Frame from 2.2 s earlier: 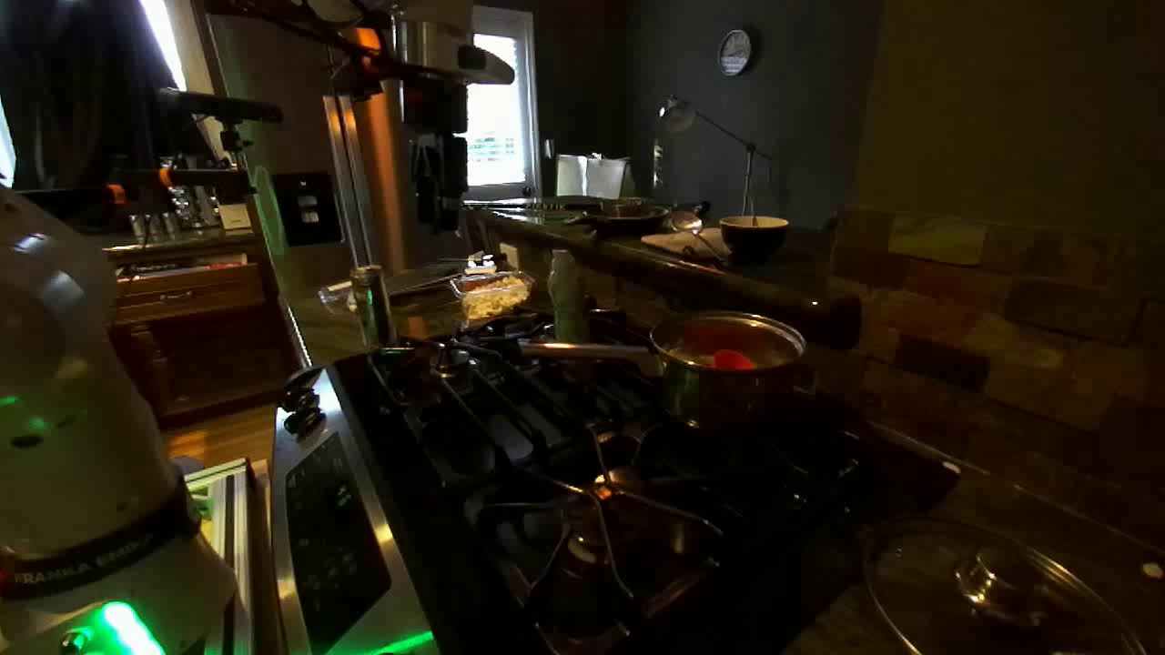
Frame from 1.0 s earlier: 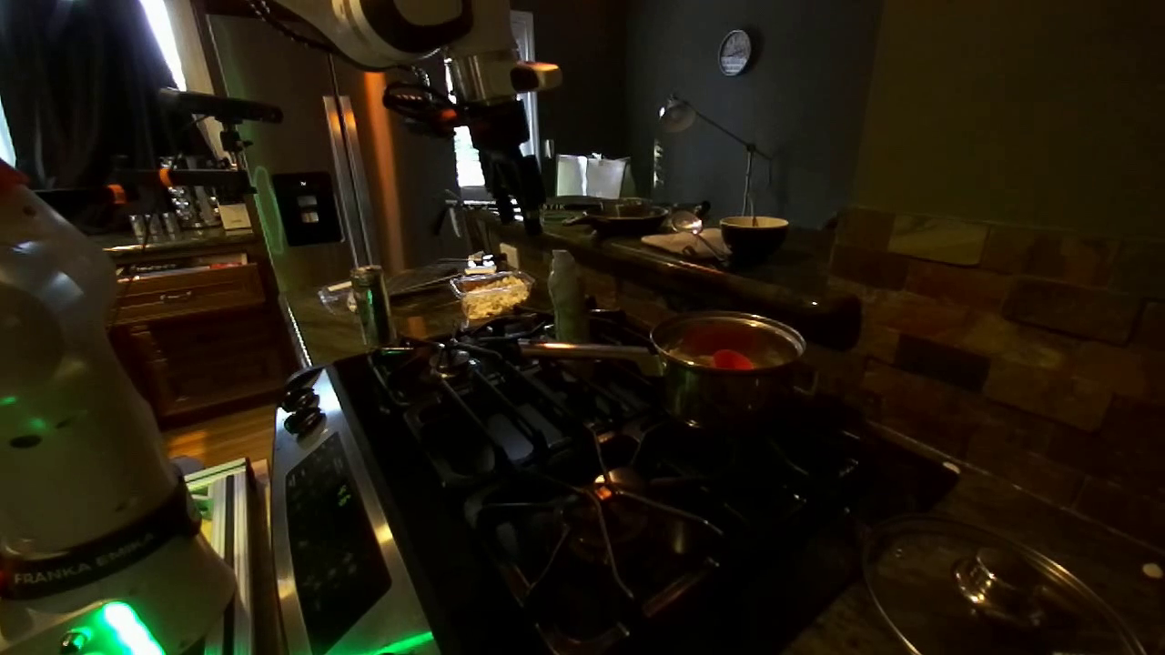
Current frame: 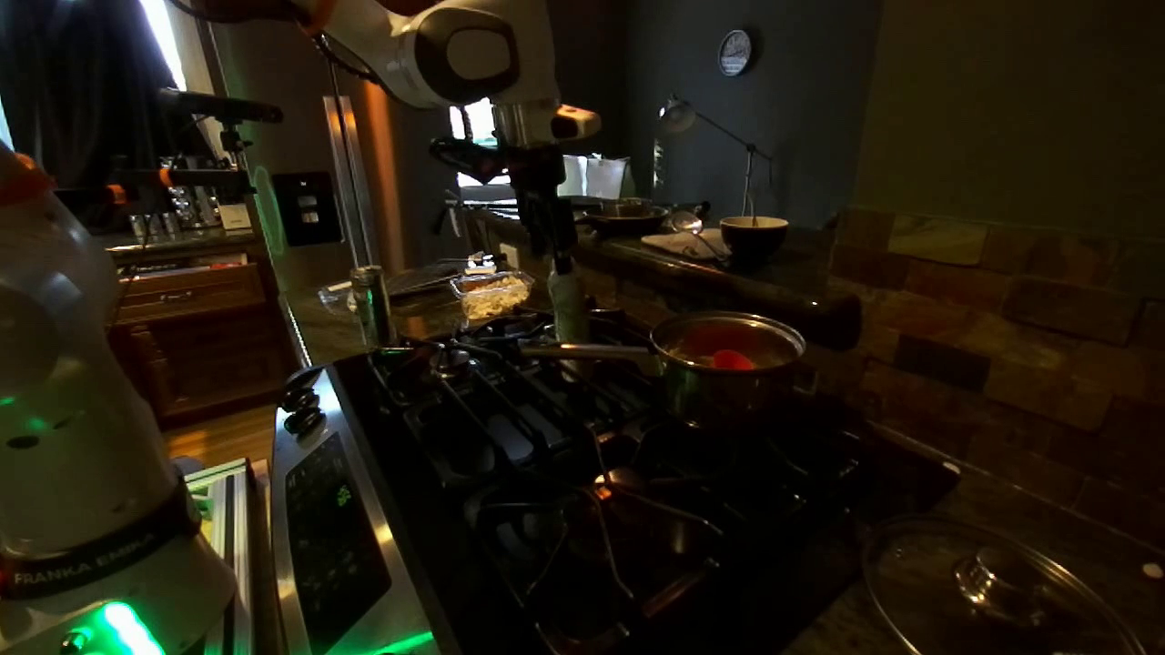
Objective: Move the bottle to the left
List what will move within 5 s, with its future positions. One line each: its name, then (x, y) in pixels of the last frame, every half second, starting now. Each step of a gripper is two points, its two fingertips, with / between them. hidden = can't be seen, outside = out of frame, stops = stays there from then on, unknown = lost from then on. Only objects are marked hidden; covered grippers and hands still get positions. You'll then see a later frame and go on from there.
pale green spray bottle: (570, 315) (570, 315) (570, 315) (560, 302) (544, 282) (527, 262) (457, 231) (404, 214) (398, 215) (396, 218) (403, 232)
gripper: (565, 272)/(541, 256) (571, 288)/(548, 273) (570, 293)/(549, 280) (570, 295)/(556, 286) (569, 278)/(556, 270) (533, 230)/(514, 227) (440, 188)/(416, 192) (410, 182)/(383, 187) (417, 167)/(389, 173) (403, 186)/(375, 194) (414, 208)/(388, 216)

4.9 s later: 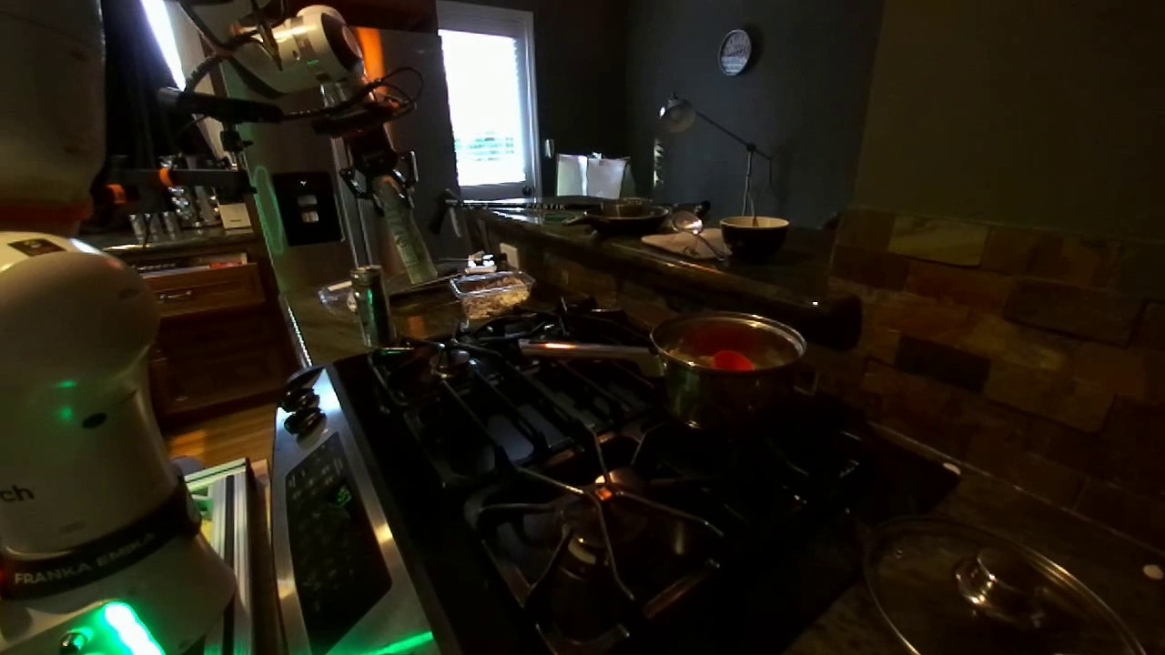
pale green spray bottle: (404, 231) (399, 236) (388, 232) (390, 233) (392, 242) (403, 250) (423, 259) (441, 261) (456, 261) stops
clear food container: (492, 295) (492, 295) (492, 295) (492, 295) (492, 295) (492, 295) (492, 295) (498, 294) (509, 292) (519, 291) (522, 291)
gripper: (413, 206)/(387, 214) (414, 213)/(387, 216) (404, 208)/(376, 209) (403, 206)/(380, 205) (412, 214)/(392, 212) (421, 218)/(400, 217) (435, 239)/(415, 240) (462, 238)/(441, 242) (470, 237)/(449, 242) stops

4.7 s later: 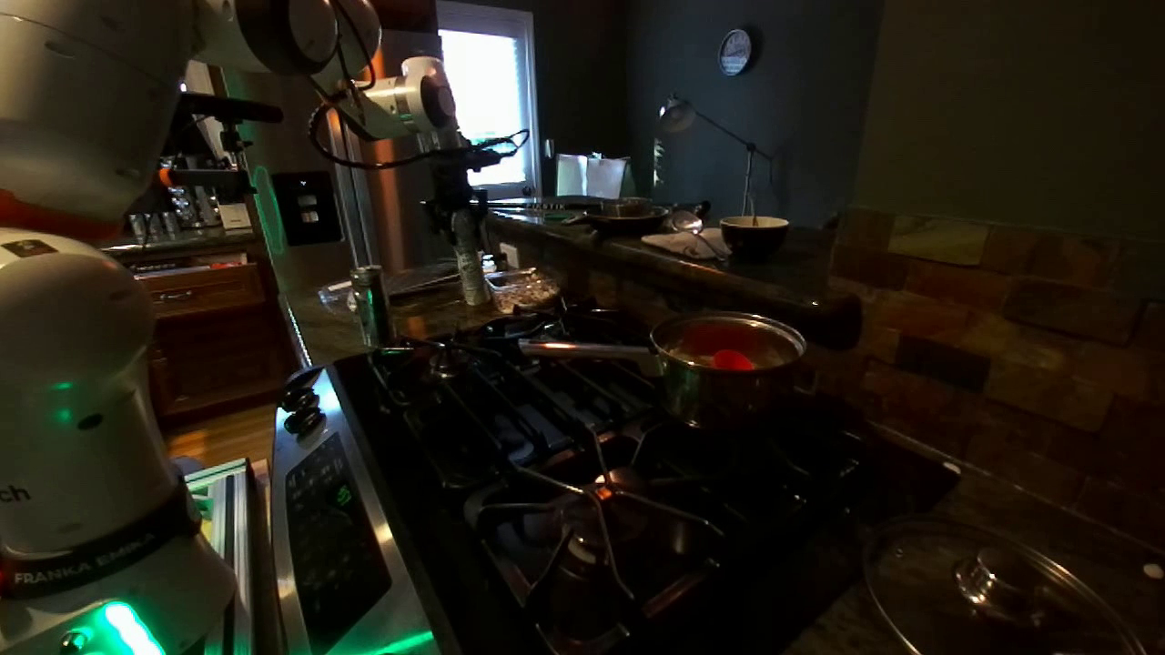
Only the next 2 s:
gripper: (479, 237)/(457, 243) (471, 241)/(449, 247) (466, 247)/(444, 252) (470, 244)/(435, 252) (458, 221)/(419, 228)

